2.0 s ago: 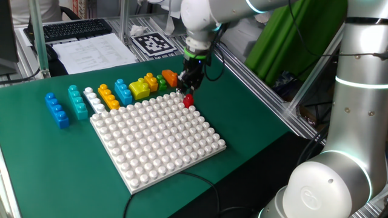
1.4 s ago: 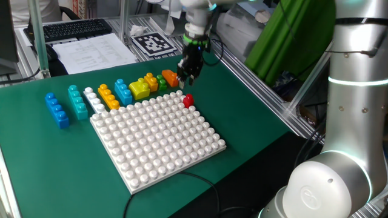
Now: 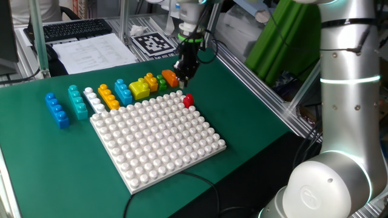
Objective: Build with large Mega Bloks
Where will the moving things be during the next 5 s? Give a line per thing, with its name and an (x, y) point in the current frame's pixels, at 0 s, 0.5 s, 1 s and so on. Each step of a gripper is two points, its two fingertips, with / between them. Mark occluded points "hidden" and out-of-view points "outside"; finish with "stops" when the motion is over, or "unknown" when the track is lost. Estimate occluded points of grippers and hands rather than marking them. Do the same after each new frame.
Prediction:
gripper: (181, 89)/(187, 87) (186, 94)/(186, 94) (188, 94)/(188, 94) (189, 95)/(189, 95) (188, 97)/(188, 97) (188, 97)/(188, 97) (185, 93)/(185, 93) (187, 92)/(188, 92) (188, 98)/(195, 95) (184, 100)/(197, 93) (183, 102)/(196, 95)

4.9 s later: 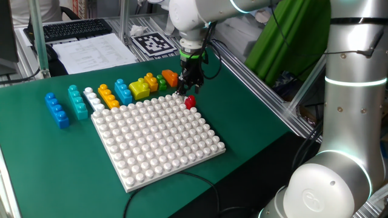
gripper: (183, 102)/(196, 95) (184, 102)/(195, 96) (187, 101)/(191, 99) (187, 102)/(191, 99) (187, 102)/(191, 99) (187, 102)/(191, 99) (186, 102)/(191, 99) (185, 104)/(193, 100) (181, 100)/(196, 94) (177, 92)/(192, 86) (173, 84)/(187, 79)

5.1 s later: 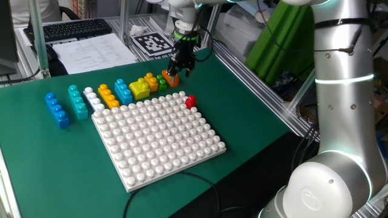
gripper: (173, 83)/(187, 78) (172, 80)/(185, 75) (171, 80)/(184, 76) (170, 79)/(184, 75) (173, 80)/(184, 77) (171, 80)/(185, 75) (171, 80)/(185, 75) (170, 79)/(183, 74) (169, 78)/(182, 73) (167, 80)/(180, 75) (168, 81)/(178, 77)

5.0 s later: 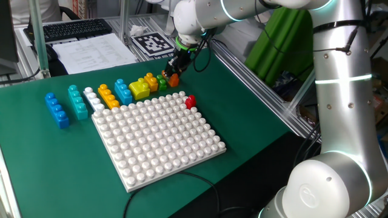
dark orange block: (170, 78) (171, 78) (172, 77) (176, 77) (179, 76) (180, 74) (180, 76) (180, 81) (180, 86) stops
gripper: (168, 81)/(178, 77) (170, 81)/(176, 78) (172, 80)/(177, 78) (175, 75)/(179, 74) (179, 77)/(184, 76) (180, 76)/(185, 75) (180, 79)/(186, 78) (179, 83)/(185, 83) (179, 87)/(185, 87) (179, 90)/(185, 89) (177, 90)/(184, 89)

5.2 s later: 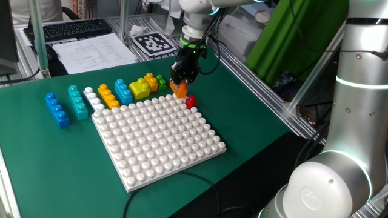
dark orange block: (178, 89) (178, 93) (176, 95) (175, 96) (174, 98) (173, 99) (173, 99) (175, 99) (175, 100) (174, 102) (174, 104)
gripper: (177, 92)/(183, 92) (176, 95)/(183, 94) (174, 97)/(181, 96) (172, 98)/(178, 98) (171, 100)/(177, 99) (171, 101)/(177, 100) (172, 101)/(178, 99) (173, 101)/(180, 99) (174, 105)/(180, 103) (173, 106)/(179, 105) (173, 107)/(178, 106)

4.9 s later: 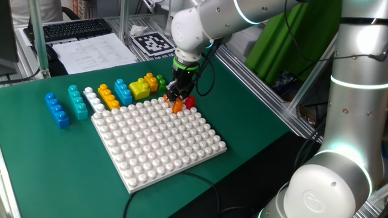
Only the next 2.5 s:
gripper: (173, 107)/(178, 106) (173, 107)/(178, 106) (172, 107)/(179, 106) (168, 106)/(185, 102) (167, 102)/(188, 99) (172, 97)/(186, 96)

